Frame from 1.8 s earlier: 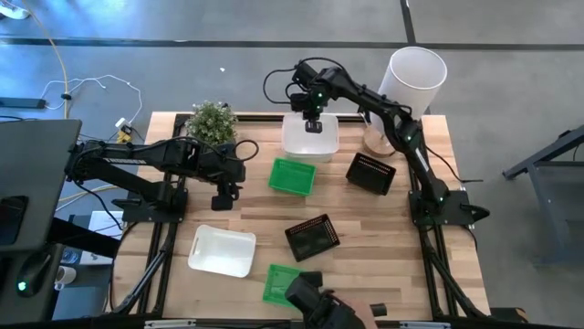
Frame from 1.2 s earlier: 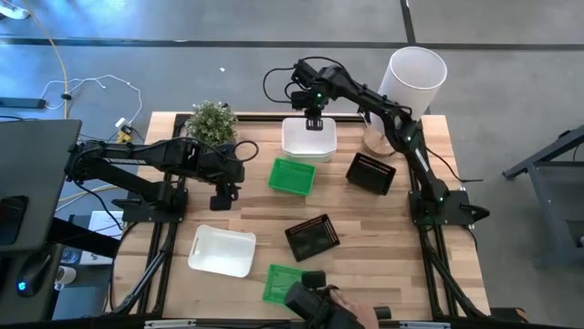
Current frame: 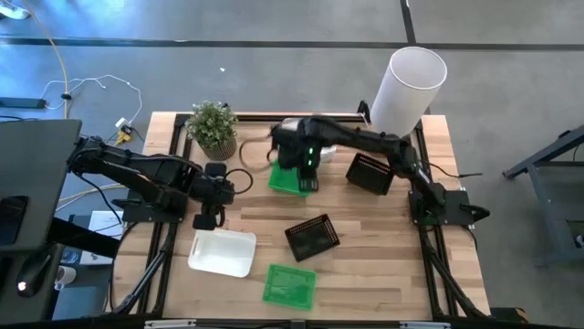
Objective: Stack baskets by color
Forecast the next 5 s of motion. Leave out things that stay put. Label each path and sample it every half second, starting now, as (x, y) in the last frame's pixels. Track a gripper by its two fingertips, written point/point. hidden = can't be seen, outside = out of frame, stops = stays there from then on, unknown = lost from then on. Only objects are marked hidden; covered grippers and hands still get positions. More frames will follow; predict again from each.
green plastic basket: (289, 287) (289, 287) (289, 287) (289, 287) (289, 287) (290, 287) (292, 287) (293, 293) (284, 280) (278, 237) (280, 199)
robot's left gripper: (227, 198)/(225, 207) (223, 209)/(220, 218) (219, 218)/(216, 227) (212, 229)/(209, 238) (207, 236)/(204, 245) (207, 236)/(204, 246) (207, 236)/(204, 246) (207, 235)/(205, 245) (210, 233)/(207, 242) stops
robot's right gripper: (304, 181)/(304, 175) (304, 226)/(305, 220) (303, 259)/(304, 250) (304, 274)/(306, 264) (310, 277)/(311, 268) (309, 277)/(311, 268) (310, 277)/(312, 269) (311, 279)/(311, 279) (301, 268)/(301, 268) (289, 217)/(289, 217) (294, 180)/(294, 180)

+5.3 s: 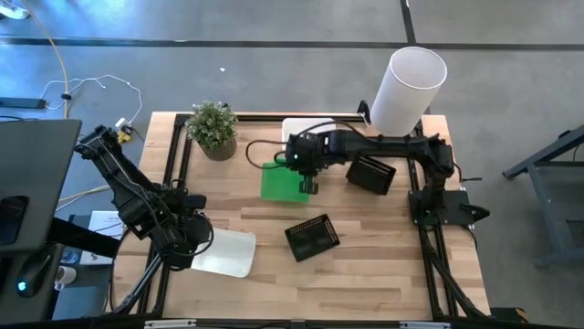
green plastic basket: (285, 182) (291, 170) (293, 171) (294, 174) (295, 174) stops
robot's left gripper: (212, 230)/(210, 239) (215, 226)/(213, 236) (218, 220)/(217, 229) (218, 219)/(217, 229) (218, 219)/(217, 229) (219, 219)/(217, 229) (219, 219)/(217, 229) (219, 219)/(217, 229) (219, 219)/(217, 229) (218, 221)/(216, 230) (223, 218)/(222, 227)
robot's right gripper: (300, 169)/(300, 169) (307, 161)/(307, 161) (309, 163)/(309, 163) (309, 166)/(309, 166) (310, 166)/(310, 163) (310, 165)/(310, 164) (312, 168)/(312, 168) (313, 169)/(314, 164) (313, 166)/(314, 159) (310, 171)/(311, 164) (311, 162)/(313, 154)

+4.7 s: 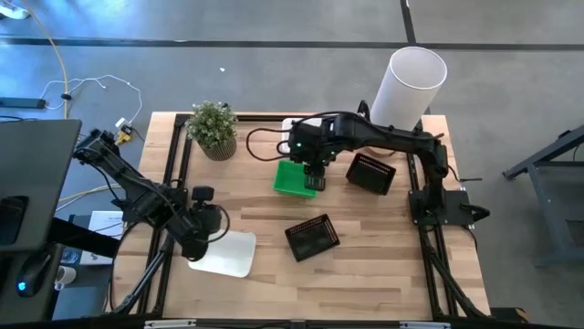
white plastic basket: (222, 251) (222, 251) (222, 251) (222, 251) (222, 251) (222, 251) (225, 250) (232, 245) (238, 239) (244, 233) (249, 228)
robot's left gripper: (219, 220)/(217, 230) (225, 219)/(223, 227) (231, 226)/(228, 234) (232, 226)/(230, 234) (236, 228)/(234, 236) (235, 232)/(235, 235) (236, 233)/(236, 233) (240, 221)/(240, 221) (241, 214)/(241, 214) (244, 209)/(244, 209) (247, 203)/(247, 203)
robot's right gripper: (307, 171)/(307, 163) (316, 158)/(317, 149) (319, 156)/(321, 148) (319, 156)/(321, 148) (319, 156)/(321, 148) (319, 157)/(321, 149) (318, 165)/(320, 156) (318, 189)/(320, 180) (316, 209)/(320, 200) (305, 228)/(310, 219) (295, 239)/(300, 231)

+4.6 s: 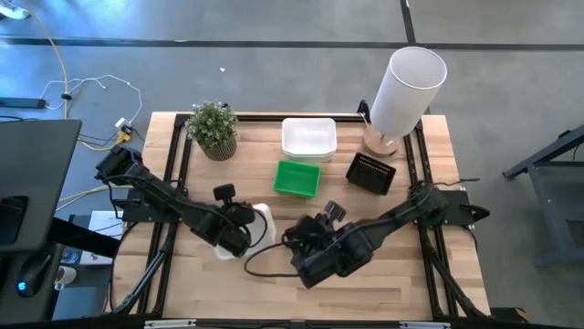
white plastic basket: (245, 232) (250, 227) (255, 222) (259, 220) (260, 230) (262, 240) (269, 235) (276, 230) (278, 215) (283, 196) (292, 177)
robot's left gripper: (244, 208)/(244, 208) (247, 202)/(247, 202) (249, 198)/(249, 198) (253, 201)/(253, 201) (255, 203)/(255, 203) (255, 204)/(259, 211) (257, 214)/(260, 224) (244, 208)/(248, 218) (229, 191)/(233, 201) stops
robot's right gripper: (301, 230)/(307, 222) (293, 240)/(298, 231) (279, 226)/(288, 215) (276, 226)/(286, 215) (282, 220)/(284, 217) (283, 217)/(283, 217) (291, 212)/(291, 212) (295, 208)/(295, 208) (299, 196)/(299, 196) (303, 174)/(303, 174) (306, 150)/(306, 150)

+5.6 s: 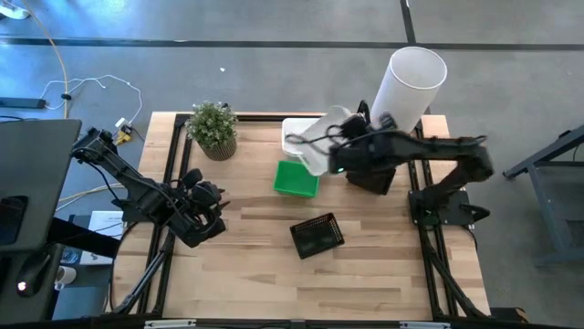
white plastic basket: (326, 141) (325, 129) (315, 122) (310, 126) (312, 130) stops
robot's left gripper: (225, 191)/(230, 201) (227, 182)/(232, 192) (228, 178)/(233, 187) (228, 178)/(233, 187) (228, 179)/(233, 188) (228, 179)/(233, 188) (228, 181)/(232, 190) (228, 181)/(232, 190) (227, 185)/(232, 194) (239, 190)/(243, 199) (260, 192)/(263, 202)
robot's right gripper: (354, 122)/(354, 122) (361, 121)/(361, 121) (341, 119)/(341, 119) (334, 124)/(334, 124) (337, 128)/(337, 128) (335, 131)/(335, 131) (332, 127)/(338, 128) (324, 141)/(329, 139) (312, 182)/(314, 178) (314, 196)/(316, 191) (317, 192)/(318, 187)

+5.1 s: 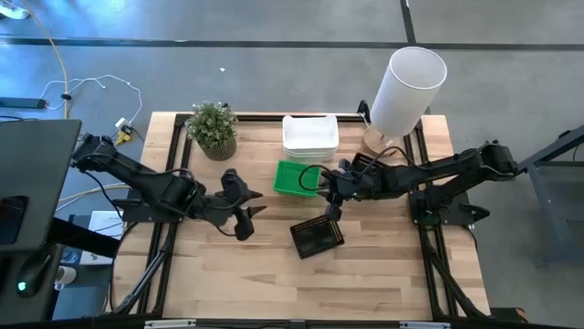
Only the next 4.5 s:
black plastic basket: (317, 236) (317, 236) (317, 236) (316, 236) (318, 233) (329, 222) (348, 196) (369, 171) (378, 163) (378, 164)
robot's left gripper: (263, 195)/(266, 205) (265, 193)/(268, 204) (265, 181)/(269, 190) (266, 181)/(269, 191) (266, 181)/(269, 191) (266, 182)/(269, 192) (266, 182)/(269, 192) (266, 177)/(269, 187) stops
robot's right gripper: (317, 192)/(318, 187) (318, 211)/(317, 199) (318, 222)/(316, 212) (320, 225)/(318, 217) (324, 222)/(324, 222) (336, 210)/(336, 210) (361, 183)/(361, 183) (387, 161)/(387, 161) (402, 150)/(402, 150) (395, 156)/(395, 156)

